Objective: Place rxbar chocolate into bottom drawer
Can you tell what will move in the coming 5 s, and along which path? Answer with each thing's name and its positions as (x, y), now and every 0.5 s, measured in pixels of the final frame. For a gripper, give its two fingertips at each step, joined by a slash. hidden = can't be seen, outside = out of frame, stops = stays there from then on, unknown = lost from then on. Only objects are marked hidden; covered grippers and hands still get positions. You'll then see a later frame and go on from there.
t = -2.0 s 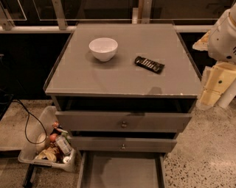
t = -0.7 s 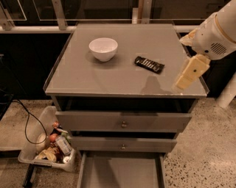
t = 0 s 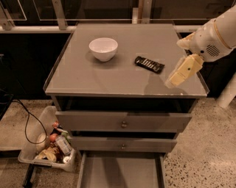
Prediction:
robot gripper with cream fingers: (167, 85)/(178, 43) (161, 83)/(173, 46) (156, 80)/(169, 47) (151, 77)/(166, 48) (147, 73)/(162, 48) (145, 73)/(160, 46) (145, 73)/(159, 46) (143, 74)/(157, 47) (143, 73)/(154, 51) (142, 71)/(150, 56) (142, 69)/(146, 60)

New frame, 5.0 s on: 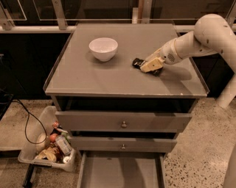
black rxbar chocolate bar: (147, 67) (148, 66) (150, 66) (152, 67) (159, 69) (168, 73) (176, 77) (180, 80) (184, 102) (184, 131) (172, 158)
robot gripper with cream fingers: (142, 69)/(146, 60) (143, 68)/(146, 60) (144, 67)/(147, 60) (147, 68)/(150, 61) (153, 70)/(157, 62) (161, 74)/(165, 65) (170, 78)/(174, 68) (174, 81)/(178, 70) (177, 104)/(182, 91) (177, 133)/(181, 117) (165, 160)/(169, 144)

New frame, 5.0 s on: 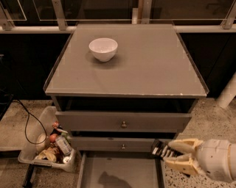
black rxbar chocolate bar: (172, 158) (169, 158) (160, 167) (153, 163) (149, 161) (148, 165) (148, 166) (144, 169) (139, 172) (136, 175) (135, 178)
robot gripper with cream fingers: (165, 160)/(169, 144) (163, 160)/(168, 147) (154, 169)/(159, 156) (148, 164)/(153, 154) (145, 162)/(149, 153) (145, 166)/(148, 158) (146, 164)/(146, 160) (141, 167)/(142, 164) (137, 171)/(138, 168) (134, 174)/(135, 171) (133, 177)/(134, 174)

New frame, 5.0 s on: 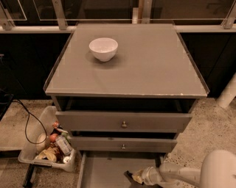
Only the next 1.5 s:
robot gripper with cream fingers: (133, 177)/(134, 174) (133, 177)/(134, 174) (132, 177)/(134, 174) (129, 184)/(139, 169)

